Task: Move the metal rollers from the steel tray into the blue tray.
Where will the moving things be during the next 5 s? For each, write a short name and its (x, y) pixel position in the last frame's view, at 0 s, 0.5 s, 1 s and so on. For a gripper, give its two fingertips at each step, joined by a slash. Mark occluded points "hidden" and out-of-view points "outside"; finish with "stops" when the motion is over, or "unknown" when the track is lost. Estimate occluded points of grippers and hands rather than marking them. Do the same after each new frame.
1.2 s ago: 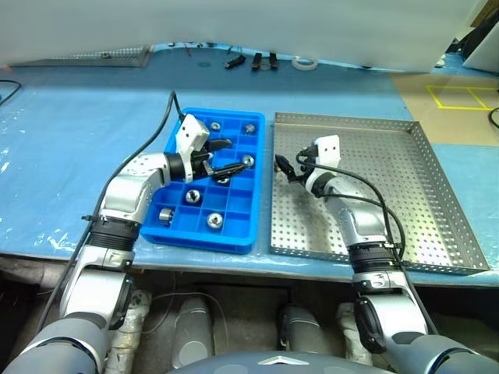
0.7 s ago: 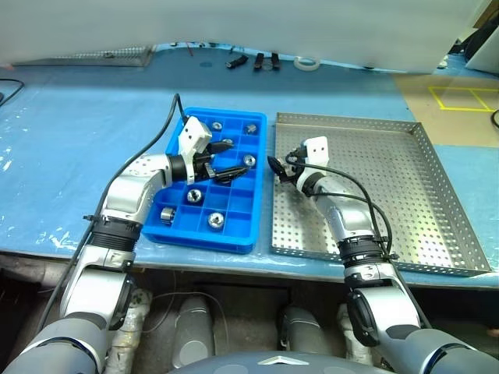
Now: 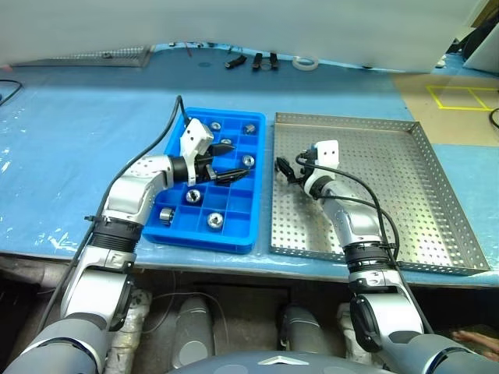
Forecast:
metal roller: (280, 166) (277, 163) (271, 163) (279, 159) (287, 156) (297, 159) (264, 175) (241, 190) (255, 193) (262, 197) (252, 198)
left gripper: (235, 147)/(250, 171) (235, 148)/(250, 171) (237, 150)/(253, 172) (239, 151)/(254, 174) (241, 153)/(255, 176) (238, 159)/(251, 183) (214, 180)/(230, 207) (196, 199)/(214, 229) (202, 193)/(219, 223) (209, 184)/(225, 213) (222, 160)/(237, 186)
right gripper: (277, 157)/(299, 154) (271, 162)/(290, 159) (265, 160)/(280, 158) (271, 156)/(286, 155) (276, 153)/(292, 151) (289, 157)/(302, 153) (259, 175)/(266, 166) (237, 193)/(240, 179) (250, 197)/(252, 180) (255, 197)/(264, 170) (280, 174)/(297, 151)

